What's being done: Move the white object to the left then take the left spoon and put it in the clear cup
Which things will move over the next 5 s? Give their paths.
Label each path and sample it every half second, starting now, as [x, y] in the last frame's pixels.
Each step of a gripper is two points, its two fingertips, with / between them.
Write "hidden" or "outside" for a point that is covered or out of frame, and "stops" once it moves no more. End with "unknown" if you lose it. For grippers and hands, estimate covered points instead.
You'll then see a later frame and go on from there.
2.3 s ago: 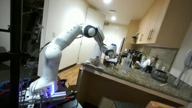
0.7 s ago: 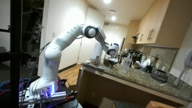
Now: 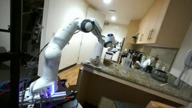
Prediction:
metal spoon: [114, 54] hidden hidden hidden hidden [136, 41] [135, 44] [134, 48] [134, 50] [133, 51] [133, 52]
gripper: [115, 53]/[115, 53] [114, 44]/[114, 44] [119, 37]/[119, 37] [134, 25]/[134, 25] [140, 38]/[140, 38] [135, 40]/[135, 40] [135, 42]/[135, 42] [133, 45]/[133, 45] [135, 48]/[135, 48] [135, 50]/[135, 50] [132, 50]/[132, 50]

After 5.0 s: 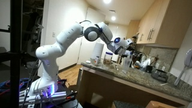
metal spoon: [133, 52] [133, 52] [133, 52] [133, 52] [134, 53] [134, 55] [134, 54] [136, 53] [135, 55] stops
gripper: [132, 50]/[132, 50] [133, 49]/[133, 49] [133, 49]/[133, 49] [133, 49]/[133, 49] [135, 50]/[135, 50] [133, 51]/[133, 51] [137, 53]/[137, 53] [136, 50]/[136, 50] [136, 51]/[136, 51] stops

